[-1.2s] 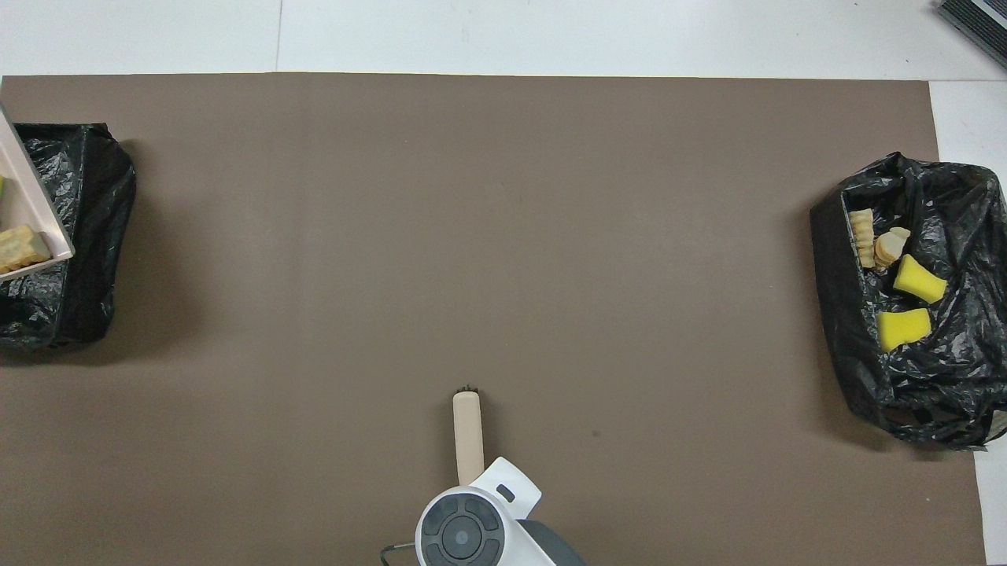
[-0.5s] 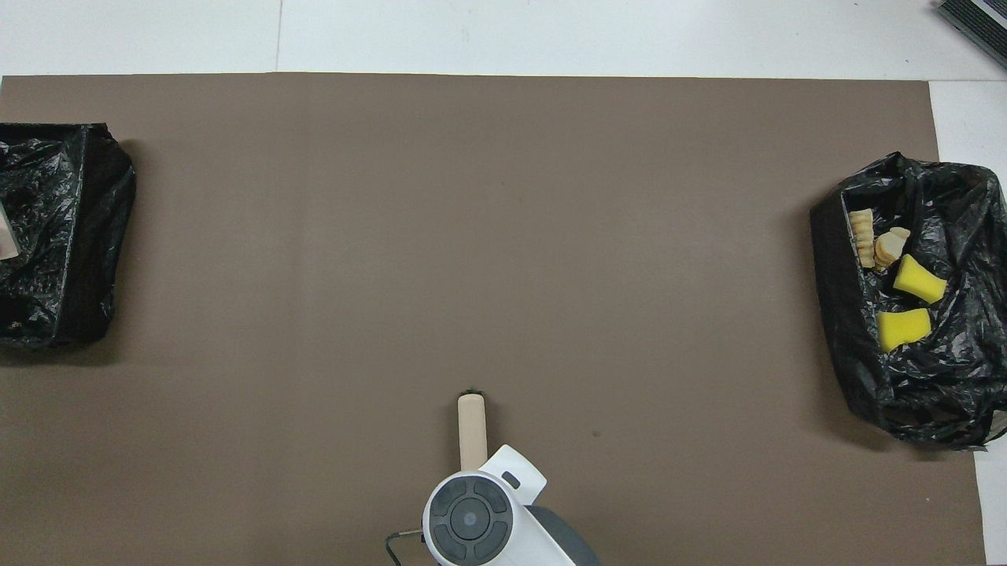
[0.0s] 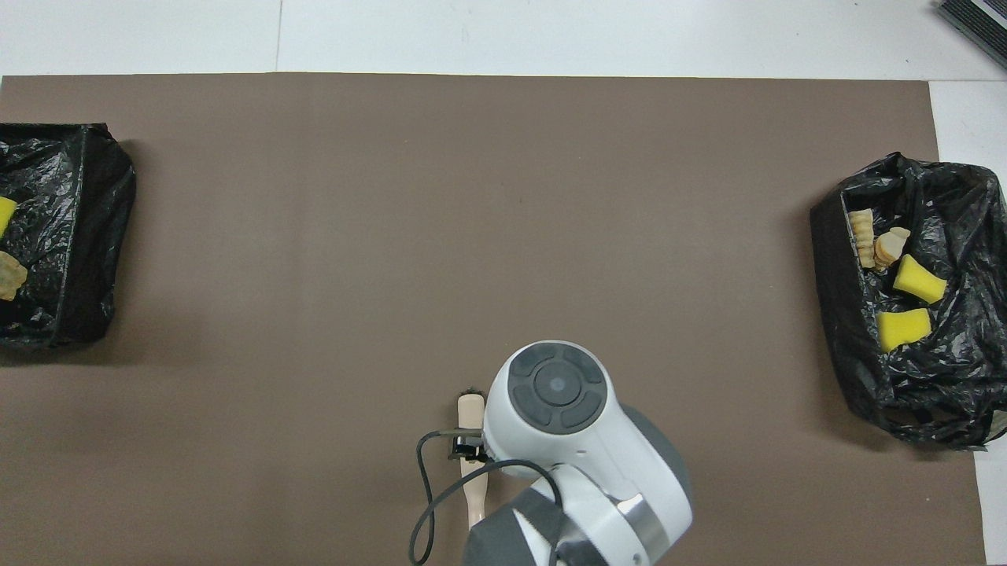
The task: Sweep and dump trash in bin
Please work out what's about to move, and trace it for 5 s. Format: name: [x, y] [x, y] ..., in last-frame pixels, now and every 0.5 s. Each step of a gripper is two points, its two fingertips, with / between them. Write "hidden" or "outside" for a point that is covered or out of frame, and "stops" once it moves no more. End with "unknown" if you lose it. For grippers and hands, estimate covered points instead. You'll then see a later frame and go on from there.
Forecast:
beige dustpan: hidden hidden hidden [9, 165] [115, 177] [275, 195] [396, 201] [432, 216] [453, 234] stops
robot's left gripper: outside outside outside outside outside [186, 211]/[182, 190] [338, 255]/[324, 239] [445, 289]/[424, 286] [466, 296]/[446, 297] [475, 294]/[430, 295] [394, 263]/[332, 256]
robot's right gripper: [542, 462]/[474, 459] [635, 360]/[567, 352] [763, 306]/[692, 301] [825, 282]/[753, 282] [929, 265]/[851, 256] [1001, 277]/[913, 269] outside/[929, 282] [997, 292]/[906, 276] [974, 286]/[887, 271] [963, 281]/[877, 268] [965, 282]/[878, 268]

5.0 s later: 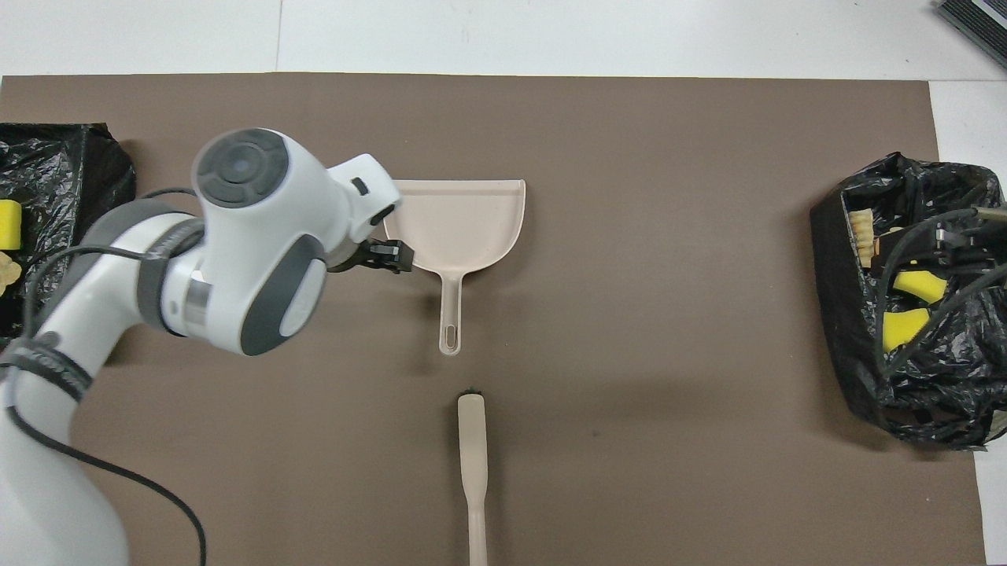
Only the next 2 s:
robot's left gripper: [387, 262]/[325, 254] [196, 240]/[125, 227] [108, 249]/[21, 233] [101, 266]/[11, 249] [85, 267]/outside

